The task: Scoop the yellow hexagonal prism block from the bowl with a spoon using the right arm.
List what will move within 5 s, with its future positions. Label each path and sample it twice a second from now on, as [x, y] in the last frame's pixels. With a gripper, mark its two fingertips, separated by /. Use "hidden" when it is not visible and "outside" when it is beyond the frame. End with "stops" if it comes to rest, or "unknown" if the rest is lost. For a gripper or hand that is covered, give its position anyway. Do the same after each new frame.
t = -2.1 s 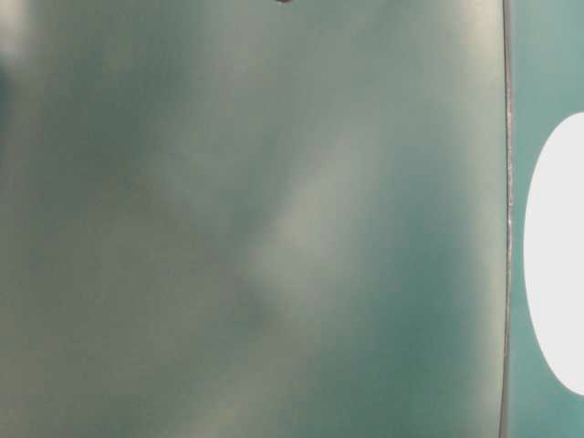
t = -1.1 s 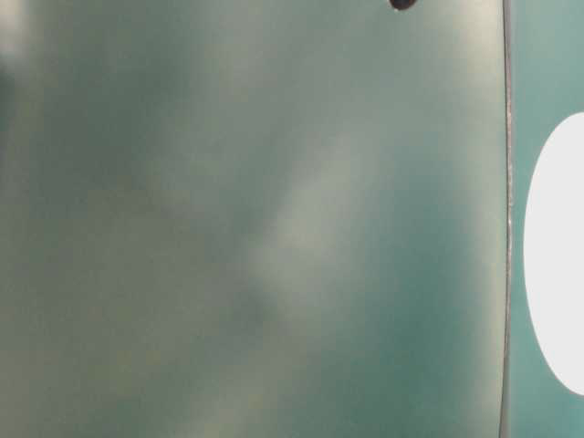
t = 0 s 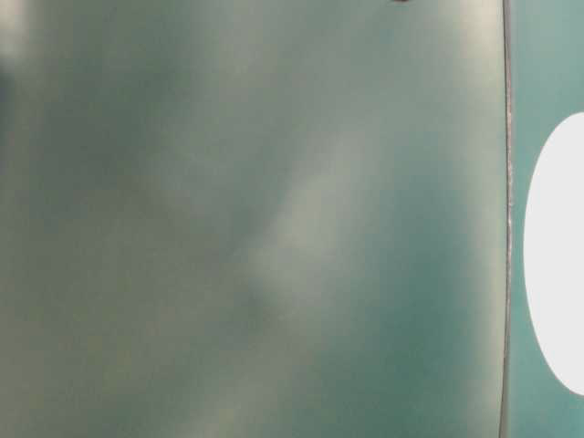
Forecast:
robot's right gripper: outside outside outside outside outside outside outside outside outside outside/[526, 7] outside

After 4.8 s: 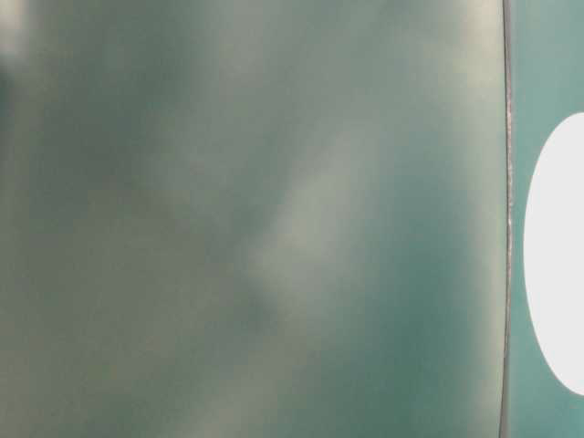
red plastic spoon: hidden hidden hidden hidden hidden hidden hidden [547, 51] [468, 97] [501, 100] [518, 116]
robot's right gripper: outside outside outside outside outside outside outside outside [396, 50]/[403, 62] [449, 78]/[456, 87] [448, 93]/[450, 98]

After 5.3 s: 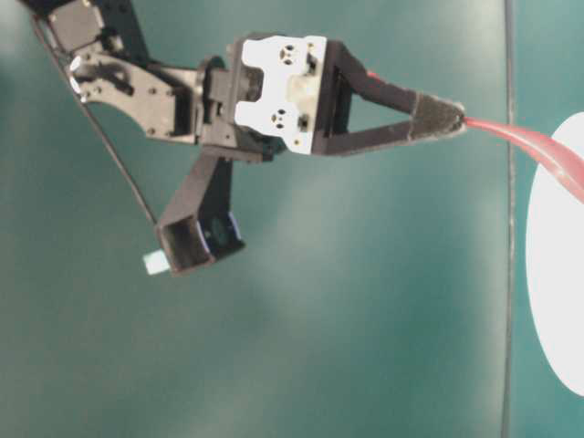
red plastic spoon: [516, 135] [541, 137] [553, 145] [554, 173] [555, 201] [557, 229] [559, 220] [530, 222] [483, 225] [403, 206] [340, 182]
yellow hexagonal block: hidden hidden hidden hidden hidden hidden hidden hidden [522, 311] [424, 286] [351, 257]
white bowl: [573, 254] [573, 254] [573, 254] [572, 259] [572, 263] [571, 268] [573, 255] stops
robot's right gripper: [443, 115]/[446, 118] [480, 122]/[478, 124] [505, 137]/[501, 138] [528, 190]/[520, 185] [511, 244]/[500, 234] [525, 242]/[513, 231] [530, 232]/[518, 221] [495, 234]/[489, 222] [423, 218]/[427, 207] [341, 187]/[357, 175] [273, 148]/[296, 144]

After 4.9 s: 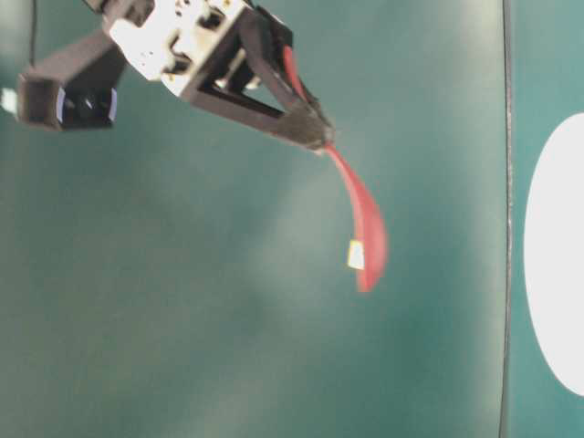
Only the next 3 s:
red plastic spoon: [349, 181] [308, 189] [308, 189] [308, 189] [308, 189] [312, 187] [313, 186]
yellow hexagonal block: [361, 255] [315, 261] [314, 261] [314, 261] [315, 261] [318, 259] [319, 258]
robot's right gripper: [292, 153]/[313, 147] [249, 151]/[273, 150] [250, 151]/[273, 151] [249, 151]/[272, 150] [250, 152]/[273, 151] [252, 150]/[275, 149] [260, 147]/[282, 147]

